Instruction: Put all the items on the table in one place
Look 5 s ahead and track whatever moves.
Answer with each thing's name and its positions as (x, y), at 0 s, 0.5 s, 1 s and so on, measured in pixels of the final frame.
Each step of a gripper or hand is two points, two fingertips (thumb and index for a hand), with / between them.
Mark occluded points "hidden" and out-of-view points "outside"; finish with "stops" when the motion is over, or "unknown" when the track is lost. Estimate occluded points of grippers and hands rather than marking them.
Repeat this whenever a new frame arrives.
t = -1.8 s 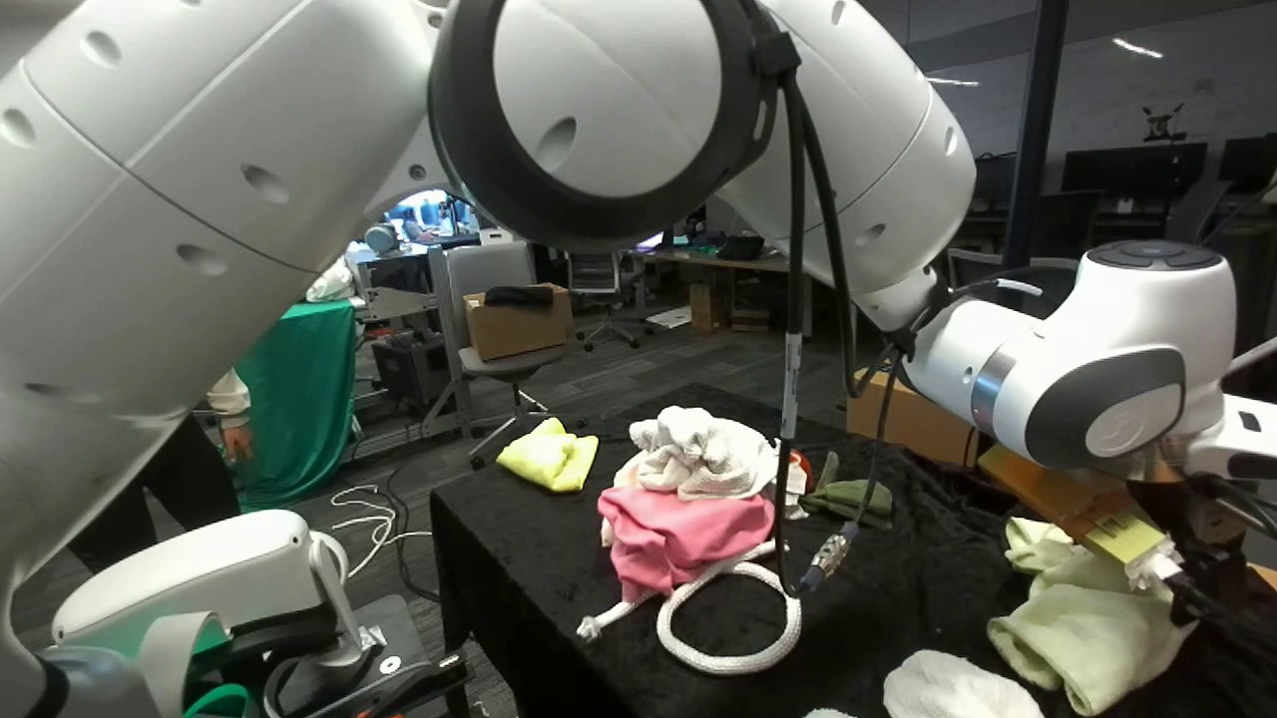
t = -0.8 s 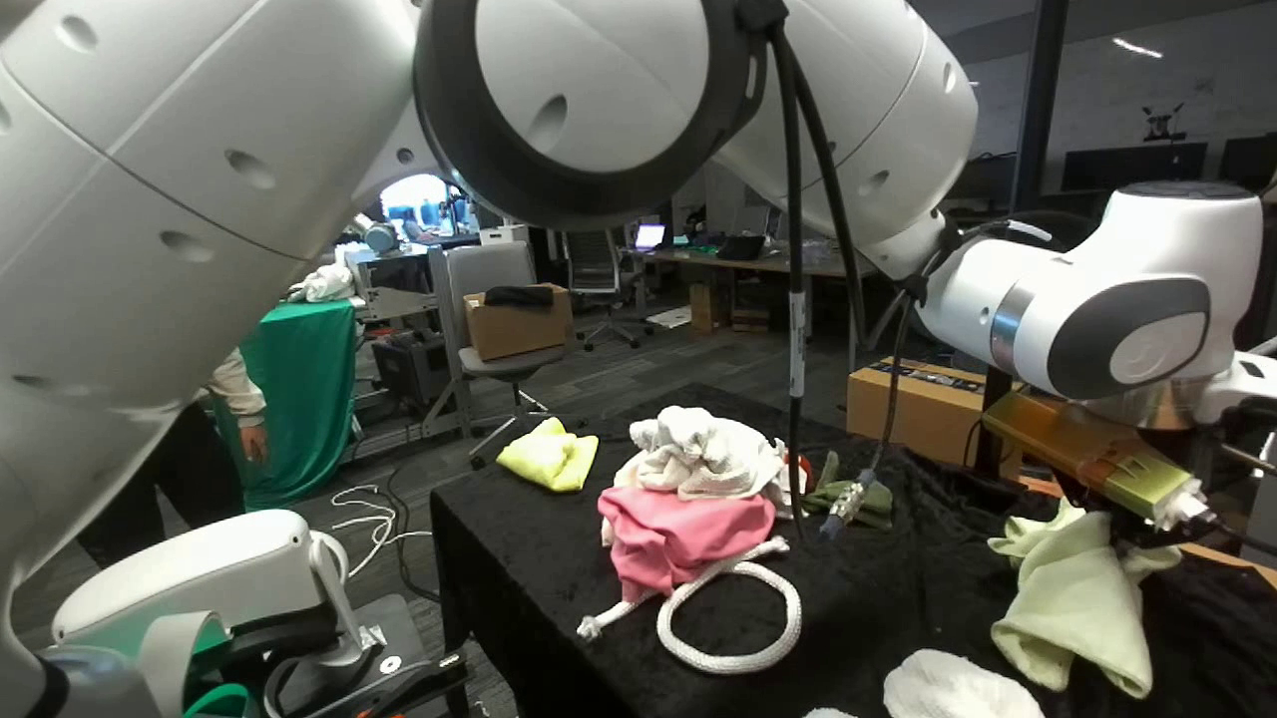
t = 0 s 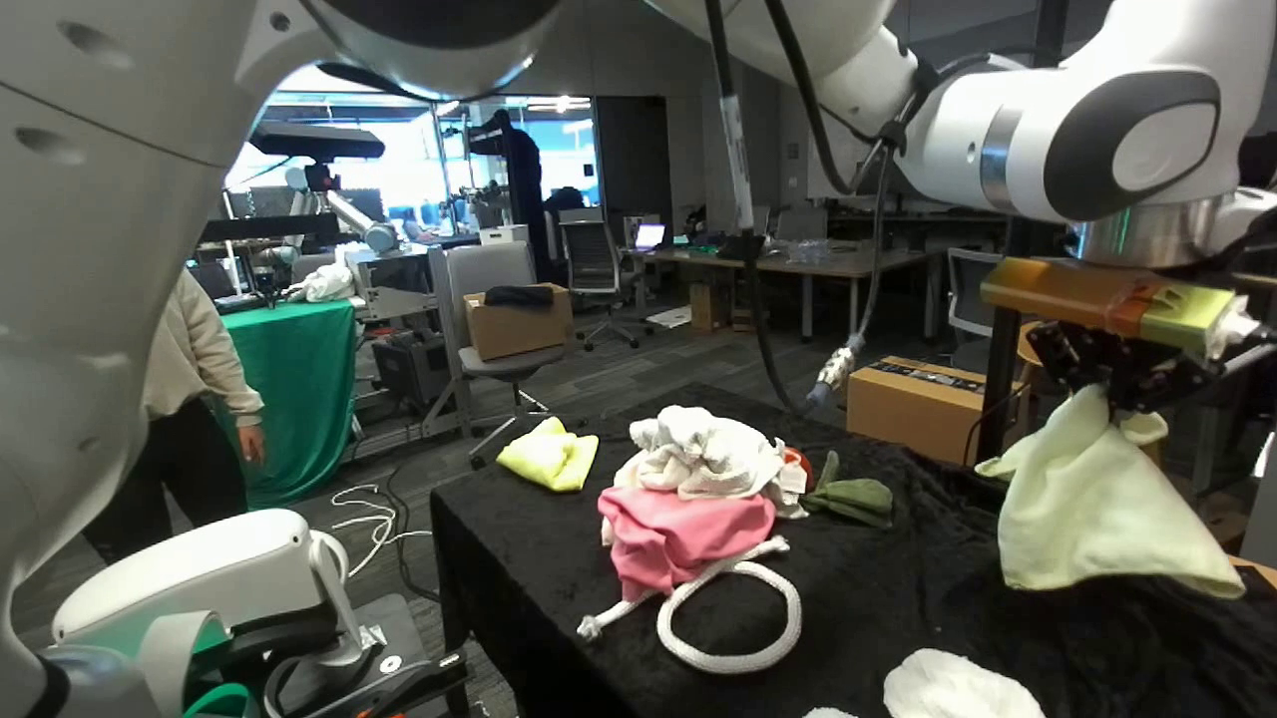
pale green cloth: (1101, 505) (992, 415) (884, 374) (808, 405) (793, 426) (783, 424) (774, 422) (773, 422) (783, 423) stops
gripper: (1111, 439)/(1098, 434) (1014, 332)/(1002, 331) (859, 311)/(851, 310) (794, 365)/(787, 364) (773, 377)/(764, 375) (750, 357)/(742, 354) (769, 365)/(733, 346) (804, 365)/(746, 335) (854, 382)/(792, 348) (893, 429)/(831, 388) (928, 501)/(869, 450)

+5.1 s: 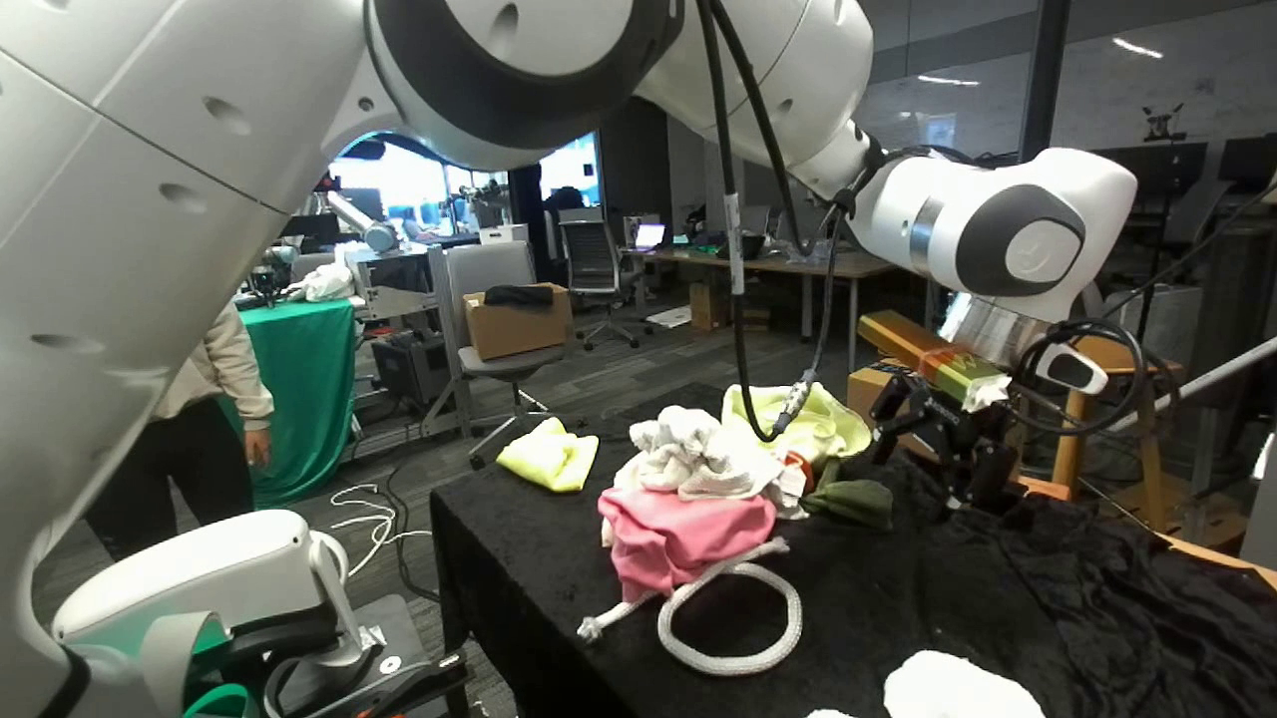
gripper: (936, 522)/(879, 469) (996, 595)/(932, 528) (1010, 655)/(945, 574) outside/(961, 676) outside outside outside/(1009, 701) outside/(997, 716) outside outside (1028, 712)/(1017, 697)

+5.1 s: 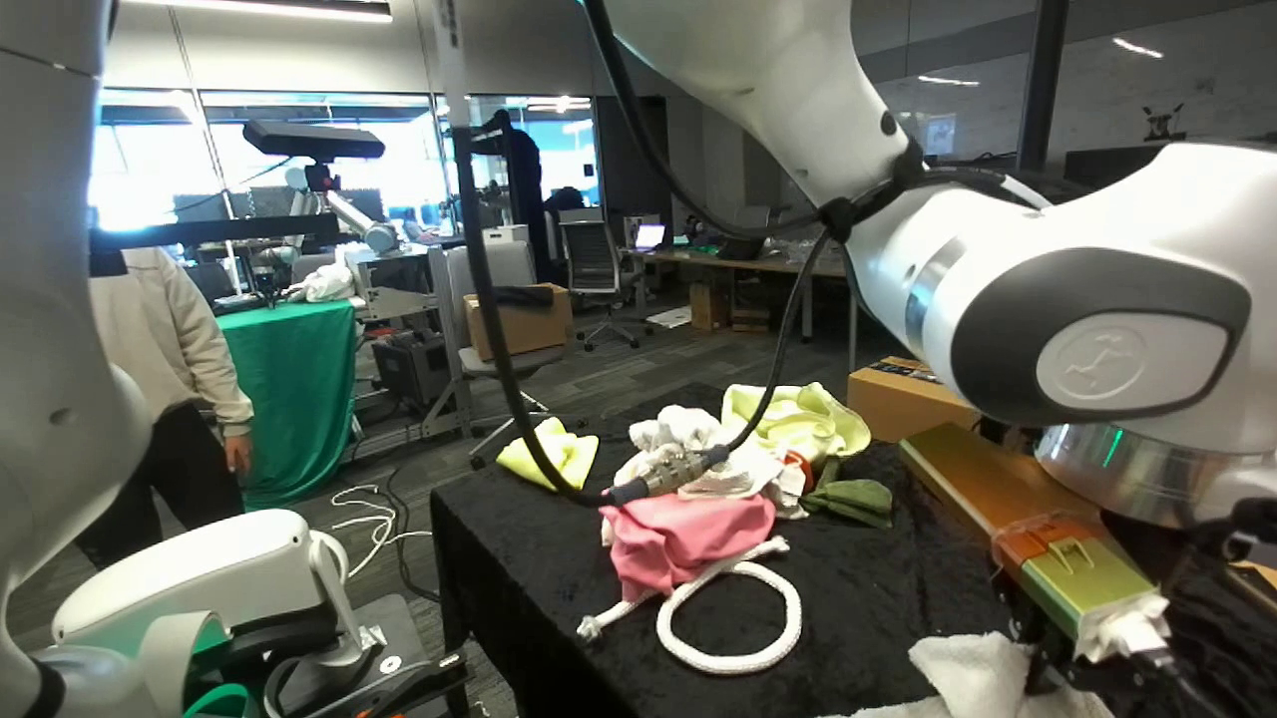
white towel: (978, 700) (1030, 620) (954, 493) (893, 430) (861, 447) (829, 463) (814, 471) stops
human hand on the right: (227, 463)/(239, 473) (241, 453)/(251, 463) (252, 443)/(260, 453) (257, 437)/(265, 447) (255, 437)/(263, 448) (254, 437)/(262, 448) (242, 436)/(250, 448) (220, 435)/(228, 447) (197, 433)/(205, 445) (185, 428)/(193, 440) (178, 422)/(186, 434)
human hand on the left: outside outside outside (178, 230)/(190, 223) (195, 236)/(209, 235) (212, 242)/(227, 248) outside outside outside outside outside
gripper: (1035, 697)/(1025, 683) (1074, 509)/(1061, 502) (978, 342)/(967, 339) (849, 301)/(840, 300) (786, 313)/(778, 312) (767, 310)/(756, 308) (786, 316)/(736, 308) (779, 313)/(717, 303) (731, 331)/(673, 321) (689, 399)/(633, 387) (647, 435)/(592, 421)

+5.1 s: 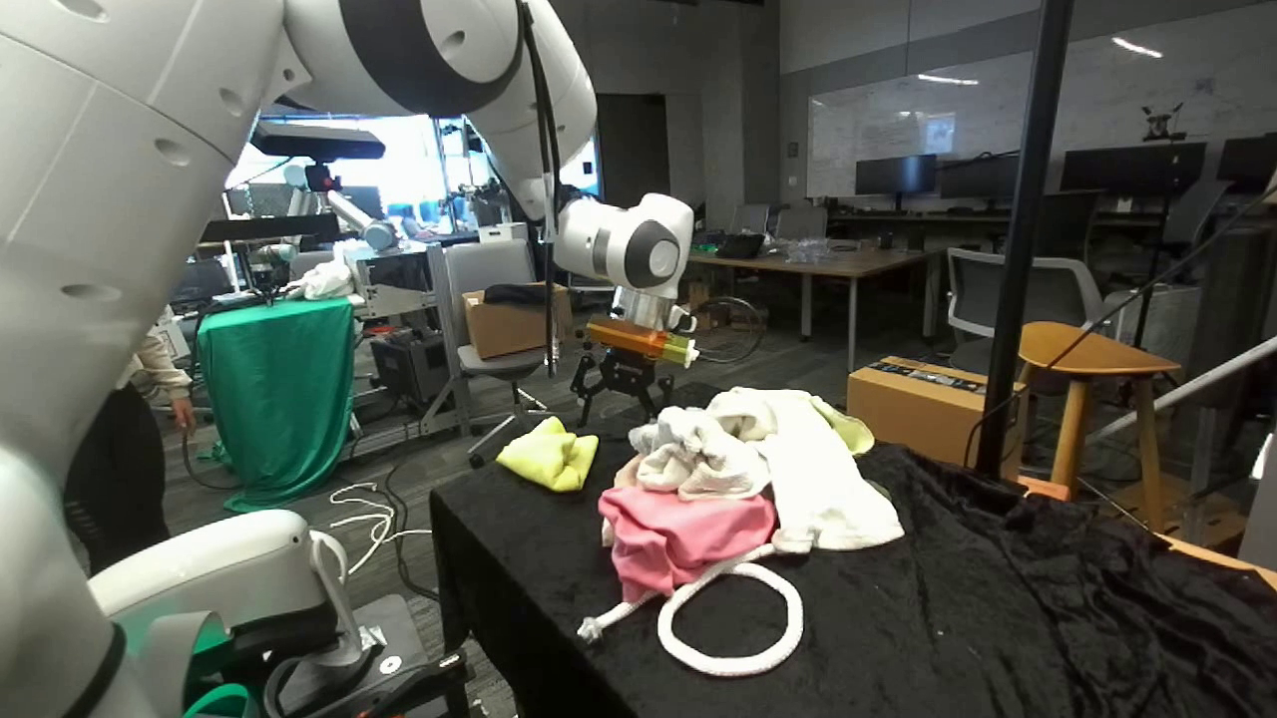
yellow cloth: (549, 457) (549, 457) (549, 457) (549, 457) (549, 457) (550, 457) (550, 457) (555, 449) (584, 428) (627, 404) (674, 394)
gripper: (642, 436)/(588, 422) (614, 450)/(562, 437) (602, 456)/(551, 441) (598, 461)/(548, 446) (586, 458)/(537, 444) (570, 461)/(540, 452) (555, 457)/(551, 456) (571, 439)/(565, 437) (604, 402)/(598, 400) (648, 372)/(643, 370) (706, 361)/(699, 358)

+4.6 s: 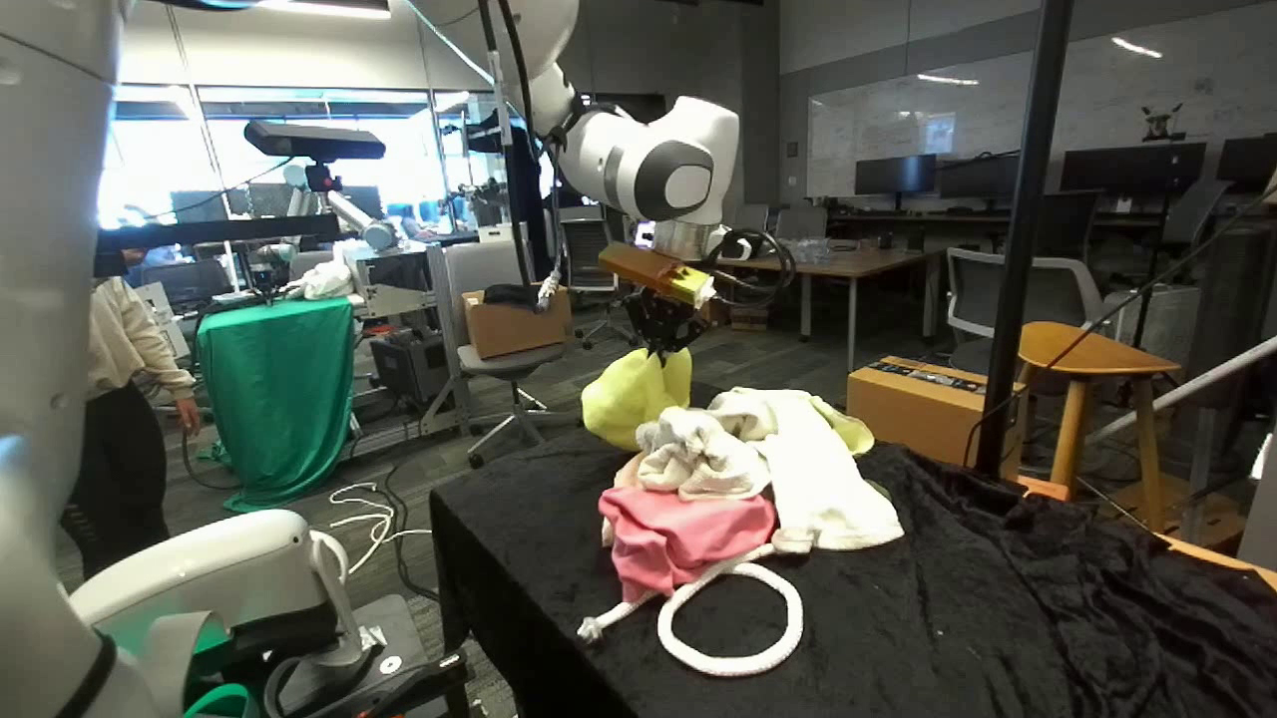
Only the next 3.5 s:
yellow cloth: (636, 399) (684, 393) (721, 393) (724, 405) stops
gripper: (659, 368)/(653, 365) (719, 362)/(713, 359) (770, 375)/(765, 373) (785, 393)/(764, 385) (796, 412)/(750, 395) (739, 429)/(696, 407) (655, 426)/(623, 394) (647, 366)/(616, 336)

